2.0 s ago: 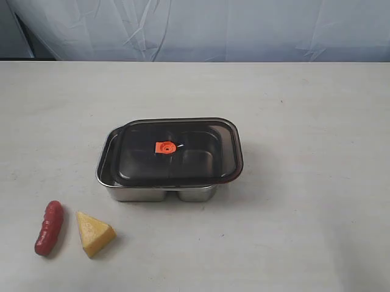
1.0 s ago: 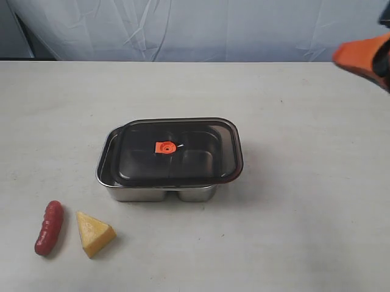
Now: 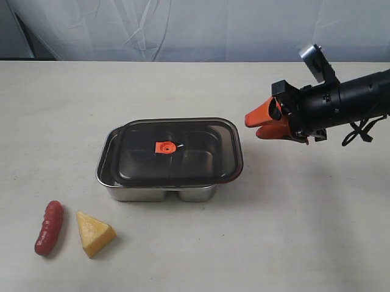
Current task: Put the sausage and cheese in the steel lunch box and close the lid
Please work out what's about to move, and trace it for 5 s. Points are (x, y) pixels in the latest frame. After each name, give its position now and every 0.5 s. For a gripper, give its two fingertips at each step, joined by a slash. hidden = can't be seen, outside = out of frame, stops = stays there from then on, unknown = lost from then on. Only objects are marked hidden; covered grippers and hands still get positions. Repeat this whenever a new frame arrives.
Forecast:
transparent lid with orange seal and valve: (177, 152) (177, 152) (177, 152) (177, 152) (176, 149) (175, 144) (175, 139) (178, 117) (186, 70) (213, 50) (267, 71)
robot's right gripper: (245, 121)/(260, 134) (237, 140)/(249, 153) (232, 150)/(243, 163) (224, 149)/(234, 162) (224, 154)/(228, 159) (224, 153)/(227, 158) (222, 143)/(225, 148) (222, 115)/(225, 120) (224, 83)/(227, 89) (263, 40)/(270, 41) (327, 59)/(335, 53)

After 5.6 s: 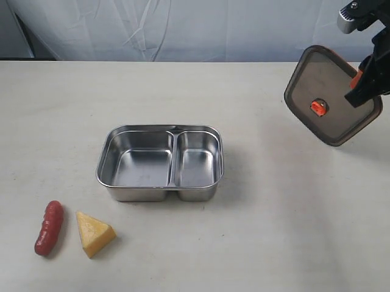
transparent lid with orange seal and valve: (333, 96) (308, 130) (283, 165) (271, 208) (267, 228) stops
robot's left gripper: outside outside outside outside outside outside outside outside (13, 178)/(13, 178) (27, 204)/(58, 202) (30, 226)/(61, 223)
robot's right gripper: (352, 89)/(360, 83) (318, 132)/(323, 123) (294, 210)/(297, 197) (278, 267)/(281, 252) (259, 290)/(268, 261) (213, 212)/(213, 211) (217, 214)/(217, 213) (226, 208)/(226, 207) (226, 207)/(227, 207) (229, 209)/(229, 209) (230, 209)/(230, 209)

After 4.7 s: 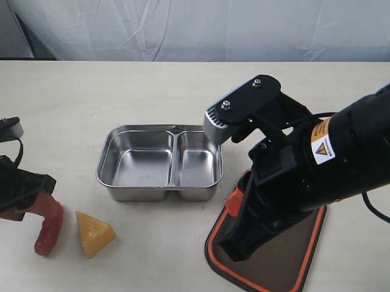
red sausage: (49, 228) (49, 228) (49, 228) (84, 169) (118, 124) (135, 130) (147, 144) (159, 159) hidden (163, 165) (163, 165)
robot's left gripper: (29, 215)/(60, 212) (33, 229)/(63, 226) (47, 234)/(69, 234) (53, 183)/(72, 183) (123, 120)/(140, 123) (127, 133)/(150, 138) (133, 147)/(135, 148) (71, 111)/(71, 111) outside outside outside
robot's right gripper: (230, 209)/(230, 209) (230, 209)/(230, 209) (234, 214)/(234, 214) (237, 218)/(237, 218) (234, 213)/(235, 213) (237, 217)/(237, 217) (237, 217)/(237, 217) (211, 224)/(222, 216) (118, 248)/(144, 227) (67, 238)/(98, 215) (62, 248)/(97, 218)

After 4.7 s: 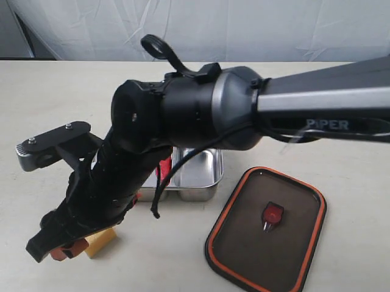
yellow cheese wedge: (94, 234) (94, 234) (94, 234) (96, 234) (99, 235) (96, 228) (172, 147) (202, 140) (206, 154) (202, 175) (202, 175)
robot's right gripper: (57, 251)/(94, 221) (65, 243)/(99, 213) (69, 244)/(101, 215) (76, 248)/(107, 221) (81, 252)/(108, 228) (71, 242)/(100, 215) (172, 130)/(199, 110) (178, 151)/(204, 135) (185, 146)/(211, 129) (201, 147)/(230, 129) (256, 148)/(294, 137)

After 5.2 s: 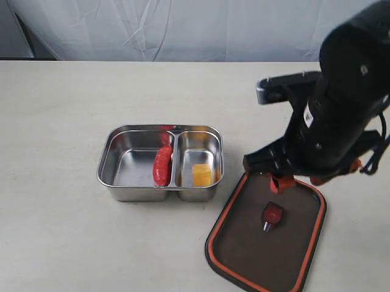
transparent lid with orange seal and valve: (266, 231) (266, 232) (267, 234) (267, 235) (278, 242) (302, 213) (282, 177) (239, 156) (209, 151) (191, 151) (186, 145)
robot's left gripper: outside outside outside outside outside outside (36, 173)/(47, 174) (105, 146)/(121, 143) (113, 144)/(130, 142) (113, 144)/(130, 142) (114, 139)/(130, 137)
robot's right gripper: (274, 189)/(312, 181) (285, 248)/(325, 250) (285, 255)/(324, 258) (301, 273)/(318, 274) (322, 278)/(331, 278) (361, 245)/(372, 245) (335, 202)/(344, 202) (279, 188)/(287, 189) (253, 191)/(261, 192) (236, 193)/(244, 194) (229, 180)/(236, 181)

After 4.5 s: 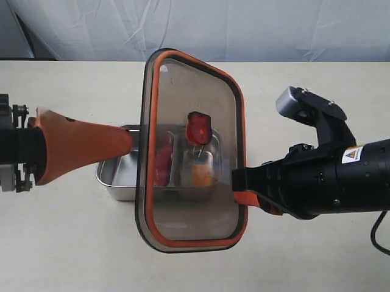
transparent lid with orange seal and valve: (191, 151) (186, 145) (181, 139) (181, 136) (181, 135) (180, 133) (172, 123) (163, 112) (145, 98) (128, 84) (148, 84)
robot's left gripper: (113, 144)/(130, 142) (114, 140)/(130, 138) (115, 136)/(131, 134) (118, 138)/(134, 137) (141, 144)/(155, 141) (146, 144)/(152, 143) (142, 135)/(149, 134) (122, 117)/(130, 118) (82, 81)/(91, 91) (87, 82)/(93, 96) (101, 91)/(105, 106)
robot's right gripper: (237, 193)/(244, 193) (229, 181)/(237, 182) (228, 182)/(235, 183) (228, 182)/(236, 183) (228, 181)/(236, 182) (229, 180)/(236, 180) (229, 170)/(237, 171) (232, 166)/(254, 163) (264, 168)/(287, 162) (279, 172)/(303, 164) (335, 122)/(365, 116)

